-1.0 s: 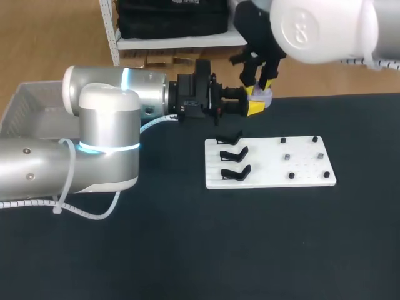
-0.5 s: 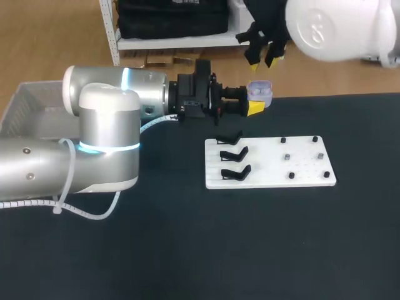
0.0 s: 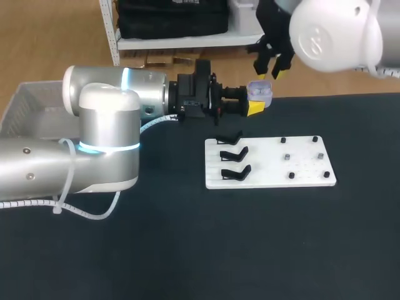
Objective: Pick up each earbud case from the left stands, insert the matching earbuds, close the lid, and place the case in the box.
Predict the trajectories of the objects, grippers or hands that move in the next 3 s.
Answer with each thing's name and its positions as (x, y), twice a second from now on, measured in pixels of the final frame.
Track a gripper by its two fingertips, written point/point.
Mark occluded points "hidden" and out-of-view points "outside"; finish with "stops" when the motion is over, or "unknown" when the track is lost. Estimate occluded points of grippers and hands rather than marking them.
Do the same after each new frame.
lavender earbud case: (260, 94) (260, 97) (234, 88) (208, 79) (175, 73) (114, 81) (101, 94)
robot's left gripper: (262, 98)/(263, 105) (262, 98)/(263, 105) (262, 98)/(263, 105) (241, 81)/(242, 88) (174, 71)/(176, 78) (115, 81)/(117, 88) (102, 96)/(105, 101)
robot's right gripper: (262, 81)/(274, 79) (262, 86)/(274, 84) (277, 75)/(293, 74) (286, 96)/(319, 93) (284, 97)/(325, 94) stops

